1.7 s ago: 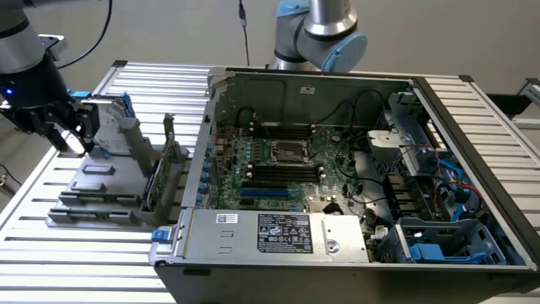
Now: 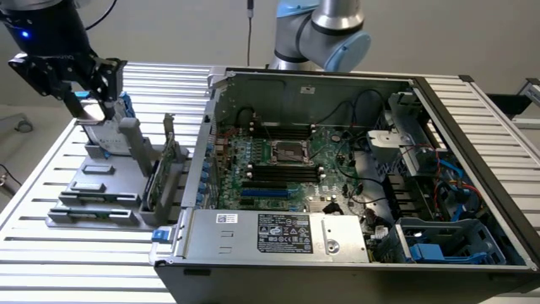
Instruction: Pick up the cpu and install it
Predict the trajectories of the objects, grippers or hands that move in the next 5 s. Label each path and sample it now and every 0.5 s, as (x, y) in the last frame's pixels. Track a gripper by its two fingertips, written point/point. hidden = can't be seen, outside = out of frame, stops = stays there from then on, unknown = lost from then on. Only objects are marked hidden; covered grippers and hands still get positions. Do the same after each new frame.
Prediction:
square silver CPU: (91, 112) (103, 107) (115, 104) (129, 101) (144, 97) (158, 94) (173, 94) (188, 94) (203, 93) (218, 94) (234, 95)
gripper: (109, 118)/(81, 116) (120, 110)/(91, 109) (133, 107)/(104, 106) (147, 105)/(117, 103) (160, 101)/(131, 99) (174, 97)/(144, 95) (189, 97)/(159, 95) (204, 96)/(175, 94) (219, 96)/(190, 94) (233, 96)/(204, 95) (248, 98)/(220, 96)

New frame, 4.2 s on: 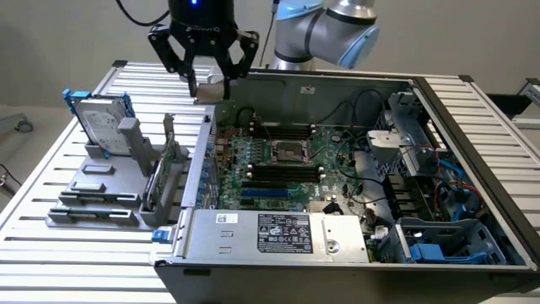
square silver CPU: (209, 93) (225, 94) (240, 96) (254, 97) (266, 97) (277, 97) (286, 97) (292, 98) (293, 100) (293, 102) (294, 105)
gripper: (225, 96)/(195, 94) (239, 97)/(210, 95) (253, 99)/(226, 97) (267, 100)/(240, 98) (279, 100)/(253, 98) (289, 99)/(264, 98) (298, 99)/(274, 97) (303, 99)/(280, 97) (304, 101)/(281, 100) (304, 104)/(282, 102) (305, 107)/(283, 105)

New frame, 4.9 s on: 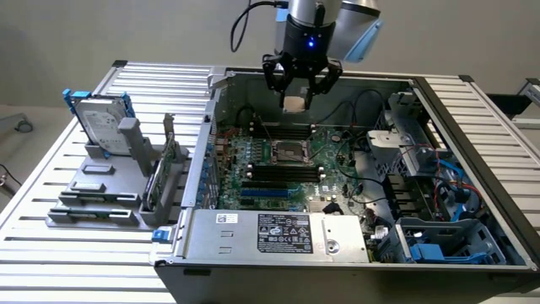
gripper: (305, 106)/(282, 105) (304, 110)/(282, 108) (304, 112)/(282, 110) (304, 112)/(282, 110) (304, 112)/(282, 110) (304, 112)/(282, 110) (304, 112)/(282, 110) (304, 113)/(283, 111) (305, 115)/(283, 111) (305, 117)/(284, 112) (305, 119)/(285, 113)

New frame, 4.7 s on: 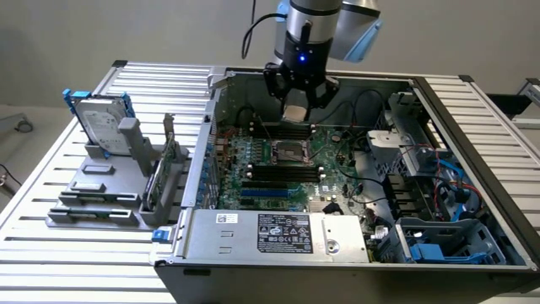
square silver CPU: (294, 114) (294, 116) (294, 118) (294, 120) (295, 122) (295, 123) (295, 125) stops
gripper: (305, 117)/(284, 112) (305, 120)/(285, 114) (305, 122)/(286, 115) (305, 125)/(286, 116) (305, 127)/(287, 118) (305, 129)/(288, 119) (305, 131)/(289, 119) (304, 133)/(291, 120) stops

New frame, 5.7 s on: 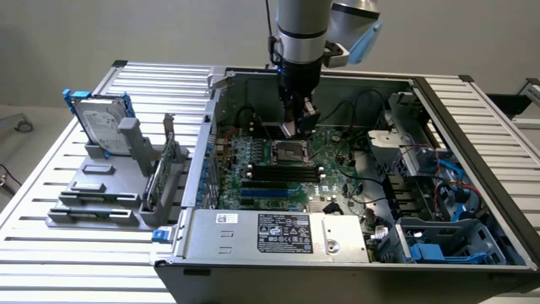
square silver CPU: (292, 128) (292, 129) (292, 131) (292, 133) (291, 135) (290, 137) (289, 139) (289, 141) (289, 142) stops
gripper: (298, 136)/(290, 122) (298, 137)/(291, 123) (297, 139)/(292, 124) (296, 141)/(293, 126) (295, 144)/(293, 129) (293, 146)/(291, 131) (290, 149)/(289, 134) (290, 150)/(289, 135) (290, 151)/(289, 136) stops

